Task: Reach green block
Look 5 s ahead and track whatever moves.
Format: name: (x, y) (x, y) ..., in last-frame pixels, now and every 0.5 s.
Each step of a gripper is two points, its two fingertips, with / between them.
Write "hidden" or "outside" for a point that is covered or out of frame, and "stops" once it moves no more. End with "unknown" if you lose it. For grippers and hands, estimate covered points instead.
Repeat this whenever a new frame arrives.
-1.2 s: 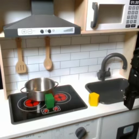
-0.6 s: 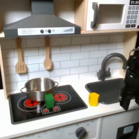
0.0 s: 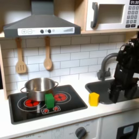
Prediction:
gripper: (113, 100)/(125, 97) (103, 97)/(115, 94) (94, 95)/(106, 92) (86, 91)/(97, 89) (77, 89)/(88, 86) (66, 87)/(78, 84) (57, 86)/(68, 83) (51, 87)/(62, 84) (47, 91)/(58, 88) (44, 93)/(55, 90) (43, 96)/(54, 94)

